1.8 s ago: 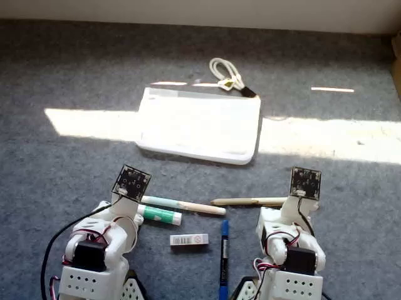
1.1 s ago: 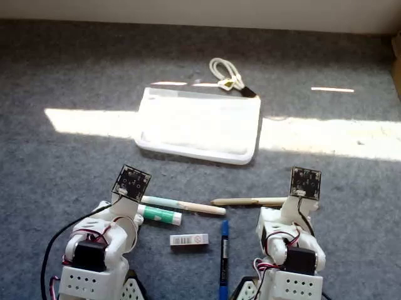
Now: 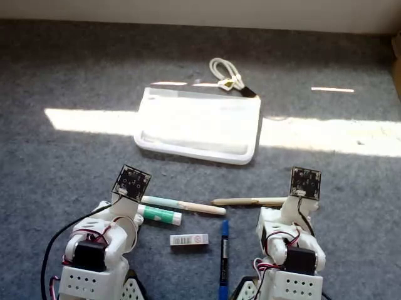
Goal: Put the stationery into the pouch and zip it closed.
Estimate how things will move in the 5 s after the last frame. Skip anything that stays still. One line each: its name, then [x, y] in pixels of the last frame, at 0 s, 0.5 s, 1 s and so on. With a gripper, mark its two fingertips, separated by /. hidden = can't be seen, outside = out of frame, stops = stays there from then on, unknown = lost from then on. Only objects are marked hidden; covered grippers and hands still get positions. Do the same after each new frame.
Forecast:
right gripper: [286, 213]/[292, 214] [286, 213]/[292, 214] [286, 213]/[292, 214] [283, 213]/[289, 213] [282, 209]/[288, 210] [291, 203]/[297, 204] [291, 199]/[298, 199] [287, 191]/[298, 191] [282, 176]/[295, 176] [275, 159]/[292, 158] [268, 142]/[288, 141]

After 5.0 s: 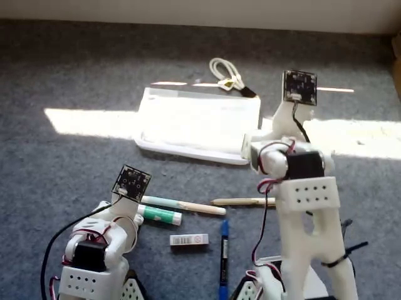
translucent zip pouch with white cord loop: [198, 125] [198, 125] [198, 125] [191, 126] [185, 127] [185, 127] [184, 128] [175, 130] [166, 132] [159, 134] [159, 134]
right gripper: [268, 142]/[288, 141] [263, 135]/[283, 134] [258, 128]/[277, 128] [250, 135]/[269, 134] [238, 142]/[256, 141] [238, 135]/[256, 133] [259, 117]/[276, 118] [250, 123]/[267, 122] [240, 128]/[258, 126] [233, 131]/[251, 129] [233, 126]/[251, 125]

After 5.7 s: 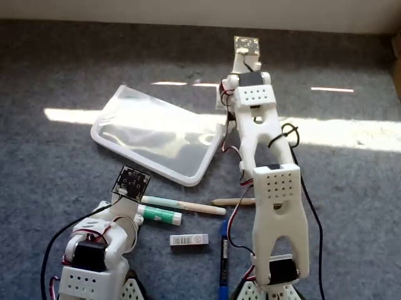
translucent zip pouch with white cord loop: [159, 134] [159, 134] [159, 134] [159, 134] [158, 126] [164, 118] [173, 112] [199, 110] [241, 123] [241, 122] [231, 118]
right gripper: [232, 119]/[251, 119] [231, 122]/[244, 123] [232, 123]/[239, 123] [233, 120]/[239, 121] [239, 91]/[245, 91] [244, 65]/[251, 66] [246, 47]/[254, 47] [246, 33]/[255, 32] [258, 17]/[268, 17] [245, 18]/[256, 17] [225, 24]/[237, 21]

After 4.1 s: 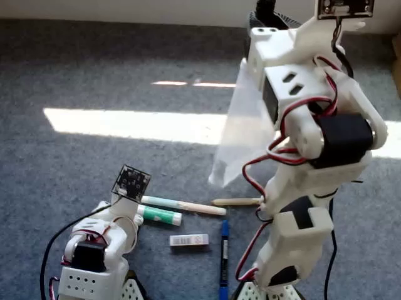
translucent zip pouch with white cord loop: [249, 126] [239, 121] [232, 117] [242, 113] [258, 110] [282, 113] [244, 113] [235, 105] [221, 99] [220, 107] [224, 114]
right gripper: [261, 14]/[271, 14] [241, 20]/[252, 18] [231, 24]/[243, 21] [262, 20]/[273, 20] [291, 17]/[301, 19] [296, 19]/[305, 21] [244, 25]/[253, 26] [232, 6]/[241, 7] [231, 21]/[241, 22] [235, 29]/[244, 29] [239, 25]/[249, 25]

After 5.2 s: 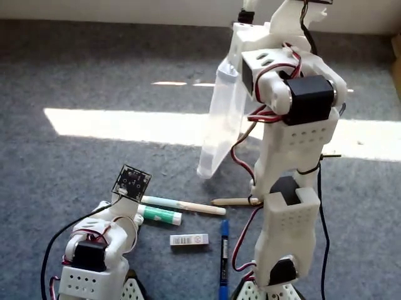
translucent zip pouch with white cord loop: [226, 115] [234, 128] [241, 142] [246, 157] [250, 169] [251, 175] [254, 175] [257, 171] [259, 167] stops
left gripper: [122, 212]/[127, 214] [122, 212]/[127, 214] [122, 212]/[127, 214] [122, 212]/[127, 214] [122, 212]/[127, 214] [122, 212]/[127, 214] [122, 212]/[127, 214] [115, 206]/[121, 207] [106, 191]/[114, 192] [104, 166]/[131, 171] [115, 175]/[163, 193]
right gripper: [241, 24]/[251, 25] [249, 59]/[259, 60] [256, 94]/[266, 95] [263, 130]/[274, 131] [268, 154]/[280, 155] [270, 167]/[283, 169] [274, 167]/[287, 170] [282, 157]/[295, 162] [290, 149]/[303, 154] stops

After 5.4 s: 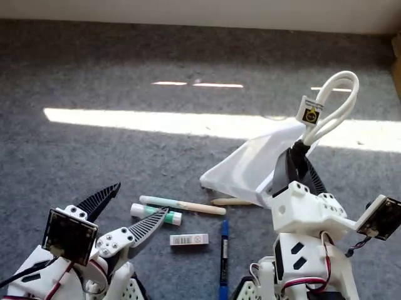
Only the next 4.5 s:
translucent zip pouch with white cord loop: [259, 167] [259, 167] [259, 167] [258, 167] [258, 167] [254, 168] [251, 169] [252, 171] [254, 172] [255, 173]
left gripper: [120, 182]/[169, 208] [137, 183]/[187, 212] [173, 193]/[216, 229] [201, 192]/[239, 230] [218, 183]/[254, 220] [216, 181]/[253, 215] [215, 178]/[251, 209] [215, 175]/[248, 202] [216, 173]/[245, 194] [216, 170]/[242, 186]
right gripper: [291, 148]/[305, 154] [291, 148]/[305, 154] [292, 148]/[305, 154] [291, 148]/[304, 154] [290, 148]/[303, 154] [278, 149]/[292, 154] [266, 151]/[280, 155] stops

